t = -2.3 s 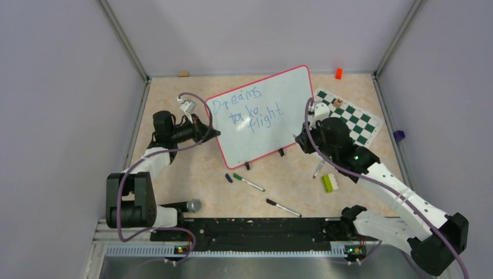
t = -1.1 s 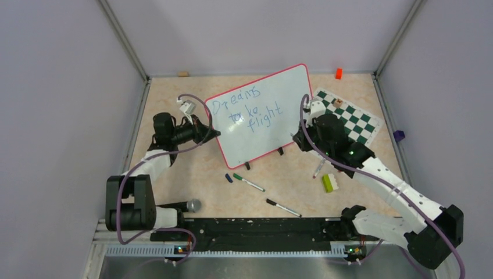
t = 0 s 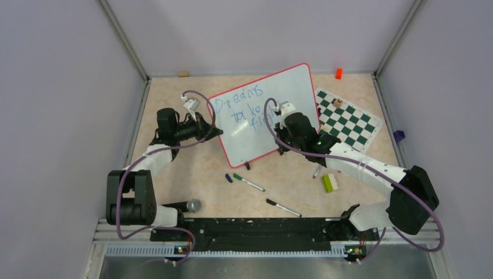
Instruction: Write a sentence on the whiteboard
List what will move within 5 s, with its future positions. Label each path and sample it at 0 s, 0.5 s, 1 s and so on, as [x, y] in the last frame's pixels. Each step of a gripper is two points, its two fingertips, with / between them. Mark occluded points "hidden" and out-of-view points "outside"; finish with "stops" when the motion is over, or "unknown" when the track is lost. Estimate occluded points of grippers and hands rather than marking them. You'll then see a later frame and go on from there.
blue marker: [287, 135] [285, 132] [284, 132] [283, 133] [282, 134] [281, 132] [280, 131] [281, 129] [281, 129] [284, 128] [289, 125]
robot's right gripper: [277, 140]/[278, 139] [275, 137]/[277, 136] [275, 137]/[277, 136] [275, 137]/[277, 137] [276, 141]/[278, 140] [275, 138]/[277, 137] [275, 137]/[277, 136] [277, 133]/[279, 132] [278, 133]/[279, 133] [279, 138]/[281, 137] [284, 130]/[286, 130]

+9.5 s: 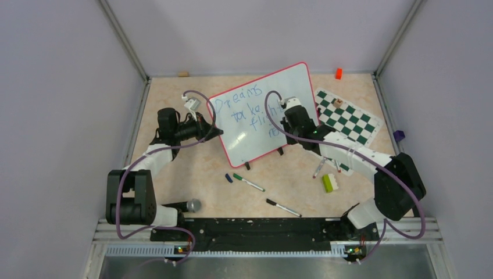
blue marker: [293, 126] [294, 123] [296, 125] [298, 119] [306, 123] [309, 125] [308, 124] [312, 131] [315, 138] [313, 141] [312, 145]
robot's left gripper: [222, 131]/[222, 131] [222, 131]/[222, 131] [222, 131]/[222, 131] [222, 132]/[222, 132] [222, 131]/[222, 131] [222, 131]/[222, 131] [222, 132]/[222, 132] [220, 131]/[222, 131] [208, 134]/[222, 140] [176, 147]/[188, 139] [201, 172]/[210, 162]
robot's right gripper: [289, 135]/[290, 134] [290, 131]/[292, 131] [292, 134]/[294, 133] [295, 128]/[297, 128] [300, 128]/[302, 128] [303, 129]/[304, 129] [300, 130]/[301, 130] [307, 129]/[308, 129] [309, 129]/[310, 129] [308, 129]/[310, 129] [307, 141]/[309, 141]

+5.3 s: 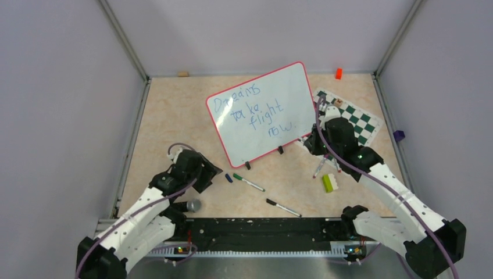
blue marker: [311, 148] [311, 148] [310, 148] [310, 148] [289, 158] [265, 169] [258, 170] [255, 169] [252, 167] [249, 166] [248, 162]
blue marker cap: [229, 178] [229, 178] [229, 178] [229, 178] [229, 169] [227, 159] [226, 157] [227, 158] [227, 158] [228, 158] [230, 154]
robot's left gripper: [211, 182]/[220, 171] [220, 175]/[227, 167] [220, 180]/[226, 174] [227, 177]/[228, 177] [228, 166]/[228, 166] [222, 156]/[222, 156] [222, 155]/[222, 155] [223, 156]/[223, 156] [223, 156]/[223, 156] [224, 155]/[224, 155] [229, 153]/[229, 153]
robot's right gripper: [306, 142]/[308, 142] [307, 142]/[309, 142] [306, 143]/[308, 143] [306, 143]/[308, 142] [290, 148]/[291, 148] [259, 174]/[260, 172] [252, 167]/[253, 166] [247, 165]/[248, 164] [245, 166]/[247, 165] [244, 164]/[245, 163] [243, 160]/[244, 158]

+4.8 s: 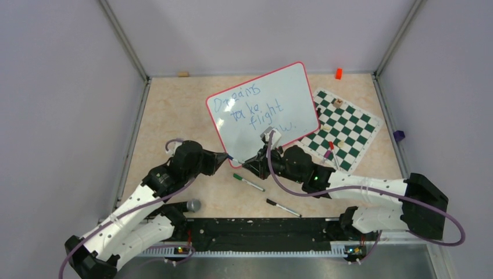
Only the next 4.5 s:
blue marker: [247, 165] [249, 156] [252, 152] [261, 164] [266, 183] stops
blue marker cap: [229, 157] [233, 147] [239, 144] [249, 159] [252, 183] stops
robot's left gripper: [226, 155]/[226, 155] [233, 149]/[233, 149] [253, 148]/[253, 148] [228, 156]/[229, 154] [207, 157]/[227, 152] [190, 154]/[212, 150] [164, 149]/[185, 141] [173, 137]/[193, 133] [169, 138]/[187, 133] [167, 141]/[185, 137]
robot's right gripper: [243, 163]/[244, 162] [243, 154]/[245, 152] [250, 150]/[252, 149] [259, 153]/[261, 152] [259, 179]/[273, 171] [291, 140]/[314, 137] [330, 129]/[353, 133] [327, 136]/[345, 138] [329, 137]/[349, 138] [330, 131]/[353, 134]

